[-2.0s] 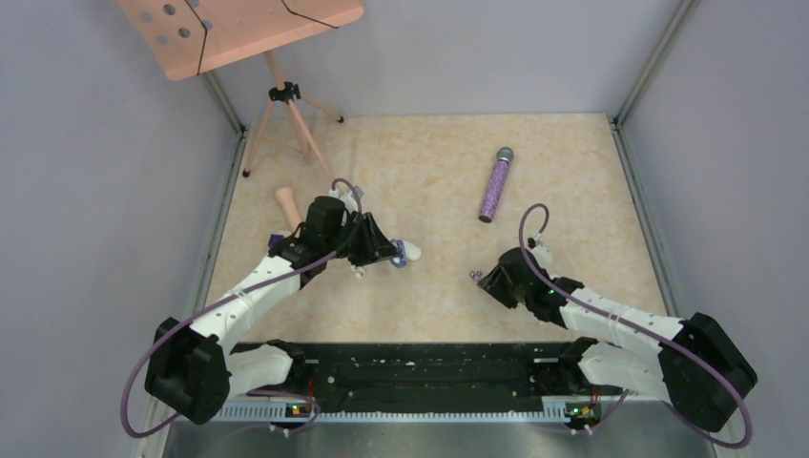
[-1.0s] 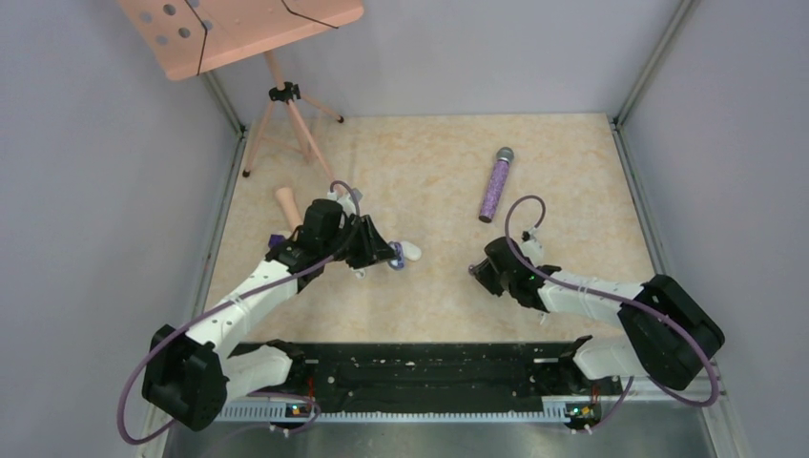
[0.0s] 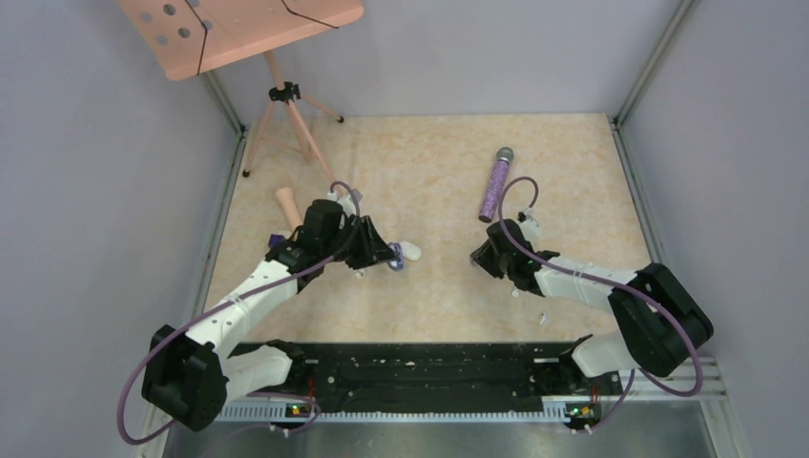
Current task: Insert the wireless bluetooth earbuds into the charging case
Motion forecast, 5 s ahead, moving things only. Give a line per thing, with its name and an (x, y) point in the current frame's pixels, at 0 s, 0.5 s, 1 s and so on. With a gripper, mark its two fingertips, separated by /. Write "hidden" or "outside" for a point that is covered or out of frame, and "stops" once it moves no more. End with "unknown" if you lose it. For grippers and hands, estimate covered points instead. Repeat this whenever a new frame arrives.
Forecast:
purple charging case: (396, 256) (392, 258) (392, 259) (393, 259) (395, 261) (408, 267) stops
robot's right gripper: (474, 254)/(479, 259) (475, 252)/(482, 255) (469, 260)/(482, 258) (467, 259)/(479, 259) (469, 259)/(478, 258) (465, 264)/(474, 262) (459, 278)/(476, 272) (477, 280)/(484, 285) (467, 278)/(473, 284) (468, 269)/(473, 275) (463, 258)/(470, 264)

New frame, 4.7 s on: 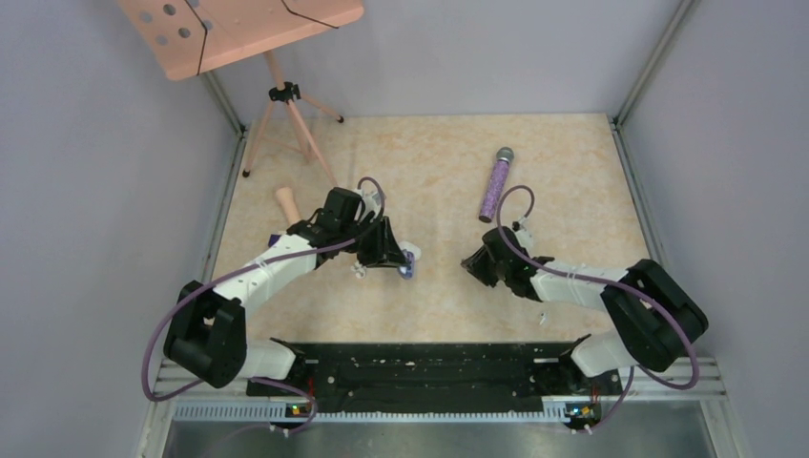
robot's right gripper: (464, 263)/(469, 268) (465, 254)/(475, 261) (472, 252)/(482, 256) (478, 250)/(490, 255) (474, 254)/(484, 259) (469, 250)/(477, 253) (475, 252)/(484, 254) (467, 253)/(483, 256) (456, 252)/(470, 256) (459, 252)/(469, 254) (456, 248)/(466, 249)

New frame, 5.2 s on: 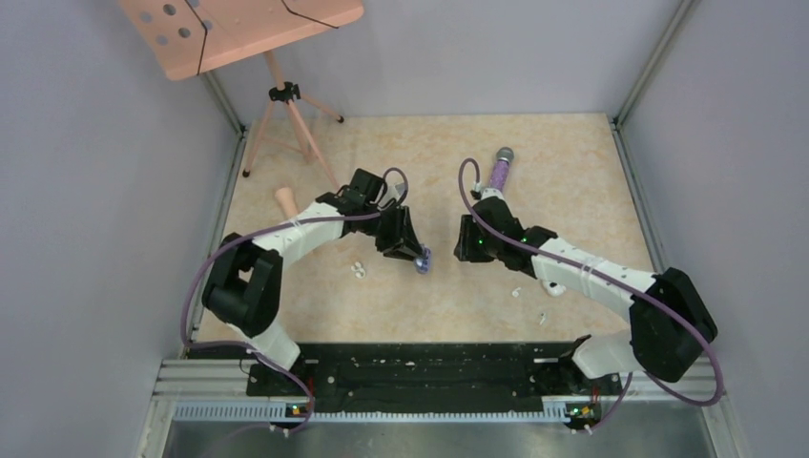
purple charging case: (423, 261) (439, 254) (440, 258) (442, 262) (442, 261) (442, 262) (442, 263) (442, 263) (443, 263) (445, 261) (447, 258)
robot's left gripper: (418, 259)/(424, 256) (433, 252)/(439, 248) (435, 255)/(441, 251) (438, 260)/(444, 256) (440, 255)/(445, 252) stops
robot's right gripper: (456, 251)/(466, 251) (451, 253)/(459, 252) (449, 253)/(457, 251) (444, 259)/(452, 257) (445, 265)/(452, 262) (445, 264)/(452, 261) (440, 266)/(447, 263) (440, 265)/(451, 260) (439, 267)/(453, 261) (452, 265)/(465, 265) (452, 271)/(462, 278)

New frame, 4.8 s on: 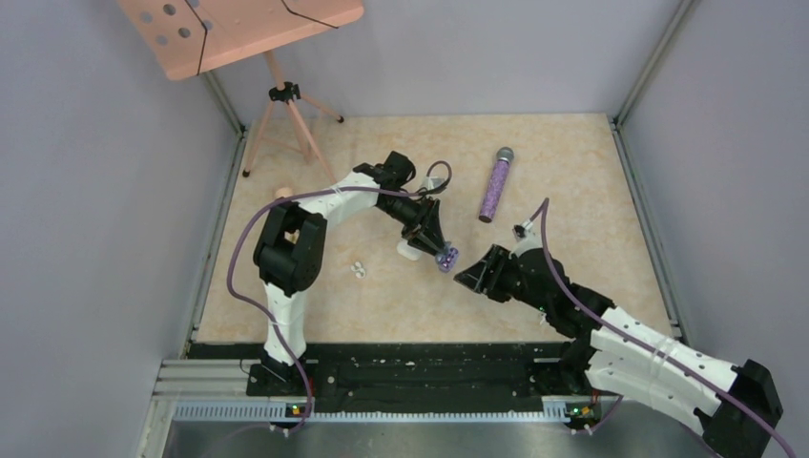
robot's right gripper: (456, 276)/(468, 281) (449, 265)/(459, 273) (448, 256)/(458, 265) (444, 256)/(454, 264) (445, 250)/(454, 258) (443, 250)/(453, 258) (442, 247)/(451, 253) (442, 250)/(449, 255) stops

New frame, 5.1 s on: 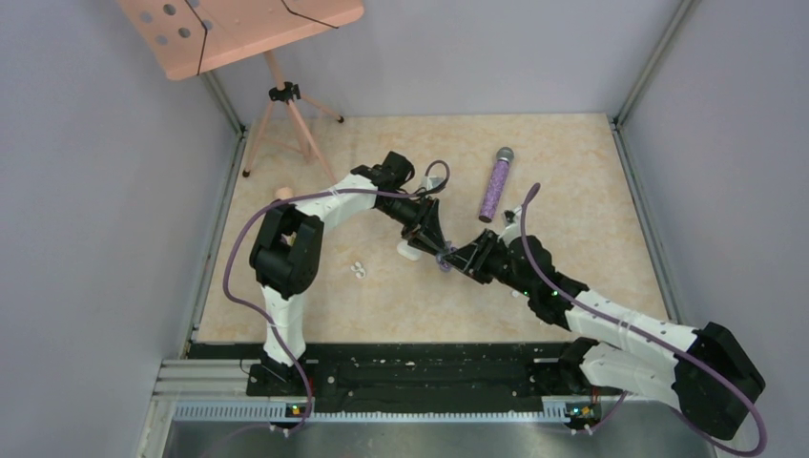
purple charging case: (445, 257) (446, 255) (448, 251) (450, 227) (449, 212) (441, 215) (436, 218) hidden hidden (436, 218) (436, 218)
purple earbud: (446, 259) (448, 257) (450, 254) (452, 229) (451, 213) hidden hidden hidden hidden hidden hidden
robot's left gripper: (442, 254)/(447, 251) (442, 254)/(447, 251) (443, 248)/(447, 245) (445, 240)/(449, 237) (445, 202)/(449, 198) (431, 215)/(436, 211) (410, 214)/(434, 203) (350, 244)/(382, 236) (311, 271)/(343, 252) (323, 275)/(349, 256) (371, 266)/(391, 246)
robot's right gripper: (442, 256)/(448, 260) (441, 260)/(447, 263) (488, 246)/(493, 253) (481, 251)/(487, 260) (505, 242)/(514, 251) (504, 248)/(514, 258) (498, 254)/(509, 263) (441, 259)/(460, 258) (405, 258)/(426, 247) (405, 255)/(416, 248) (416, 264)/(428, 259)

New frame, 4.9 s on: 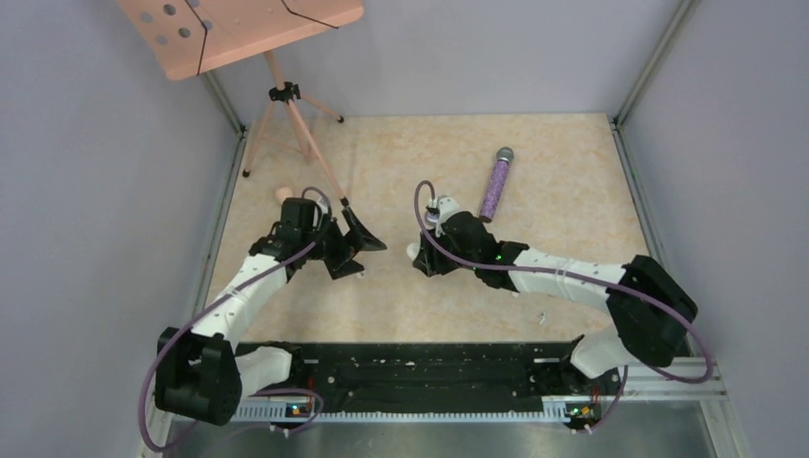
robot's left gripper: (364, 267)/(385, 247) (395, 267)/(411, 252) (409, 259)/(413, 254) (413, 259)/(416, 257) (418, 249)/(420, 248) (418, 248)/(420, 248) (418, 248)/(420, 248) (416, 243)/(422, 242) (416, 243)/(422, 240) (422, 245)/(425, 243) (426, 246)/(426, 246)
robot's right gripper: (415, 263)/(427, 258) (414, 266)/(425, 261) (412, 269)/(423, 265) (434, 242)/(451, 239) (433, 259)/(442, 258) (428, 257)/(432, 259) (424, 255)/(425, 256) (425, 252)/(425, 253) (431, 250)/(431, 251) stops

